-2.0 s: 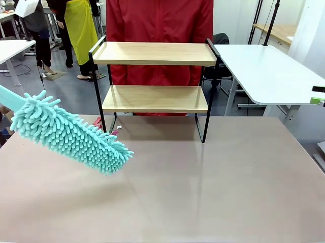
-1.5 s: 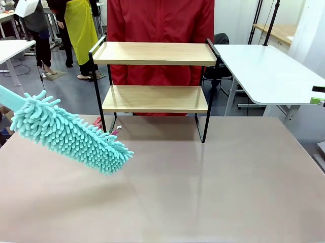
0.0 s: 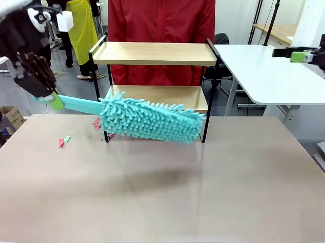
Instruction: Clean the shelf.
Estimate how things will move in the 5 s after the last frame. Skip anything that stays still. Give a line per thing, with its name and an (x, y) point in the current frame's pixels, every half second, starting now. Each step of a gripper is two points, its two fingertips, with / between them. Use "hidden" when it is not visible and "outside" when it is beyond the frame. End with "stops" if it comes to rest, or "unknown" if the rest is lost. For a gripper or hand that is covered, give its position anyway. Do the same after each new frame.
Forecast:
teal microfiber duster: (129, 116) (149, 123) (151, 126) (151, 127) (151, 127) (151, 127) (151, 127) (151, 127) (149, 128) stops
robot's left gripper: (58, 107)/(59, 105) (79, 123)/(81, 120) (78, 125)/(80, 122) stops
robot's right gripper: (274, 54)/(292, 56) (249, 72)/(268, 72) (249, 75)/(270, 73) (242, 80)/(259, 83) (230, 89)/(243, 98) (221, 104)/(231, 115) (219, 118)/(229, 130) (202, 124)/(212, 136) (189, 131)/(195, 139) (188, 132)/(193, 139) (188, 135)/(190, 137)

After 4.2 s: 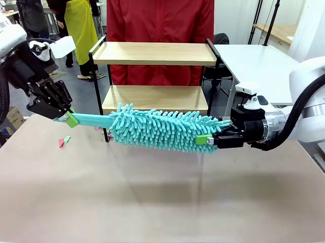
teal microfiber duster: (149, 128) (149, 129) (148, 129) (148, 130) (148, 130) (148, 130) (149, 126) (163, 67) (220, 28) (280, 6) (310, 18)
robot's left gripper: (76, 125)/(78, 122) (76, 125)/(78, 122) (76, 126)/(78, 123) (67, 128)/(79, 112) (47, 111)/(62, 95) outside/(11, 79) outside/(8, 81) stops
robot's right gripper: (189, 134)/(190, 136) (188, 134)/(191, 138) (188, 135)/(190, 138) (188, 135)/(190, 138) (188, 135)/(190, 138) (188, 135)/(190, 138) (189, 135)/(190, 137) (207, 90)/(209, 92) (256, 22)/(256, 23) (320, 20)/(318, 20) outside

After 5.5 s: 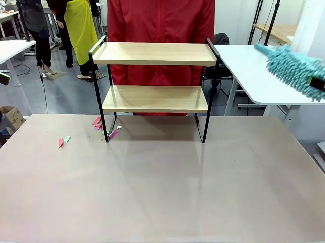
teal microfiber duster: (291, 69) (286, 84) (286, 84) (285, 84) (285, 84) (285, 83) (285, 83) (285, 82) (286, 81) (285, 82) hidden
robot's right gripper: (312, 77)/(309, 76) (303, 93)/(300, 92) (301, 93)/(298, 92) (302, 93)/(299, 92) (302, 93)/(299, 92) (302, 93)/(299, 92) (301, 93)/(298, 92) (303, 92)/(295, 91) (323, 72)/(307, 68) outside outside

